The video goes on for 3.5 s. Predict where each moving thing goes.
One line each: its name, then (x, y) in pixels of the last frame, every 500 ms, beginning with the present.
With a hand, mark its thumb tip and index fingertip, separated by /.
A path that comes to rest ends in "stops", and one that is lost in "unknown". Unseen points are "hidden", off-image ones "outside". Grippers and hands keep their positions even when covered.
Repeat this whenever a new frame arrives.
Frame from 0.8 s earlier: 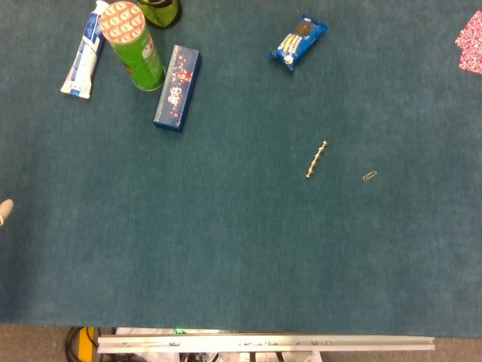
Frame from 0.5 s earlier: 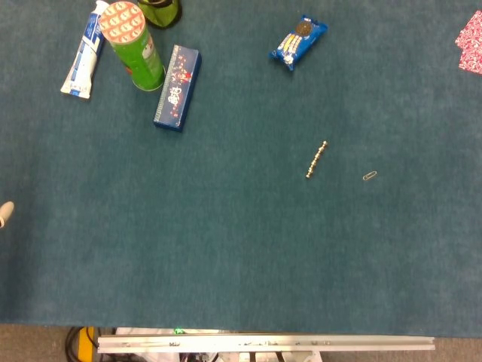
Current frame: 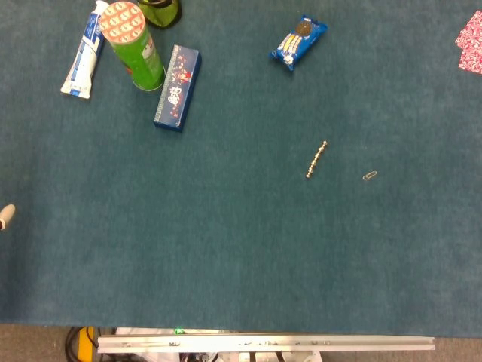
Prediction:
left robot hand: (12, 207)/(0, 135) (17, 208)/(0, 133) (13, 212)/(0, 138) (8, 216)/(0, 144) (5, 216)/(0, 146) stops
right robot hand: outside (413, 176)/(401, 158) (360, 174)/(346, 159) (326, 175)/(311, 162) (318, 176)/(303, 164) (315, 176)/(300, 164) (314, 176)/(303, 165) (312, 174)/(305, 166)

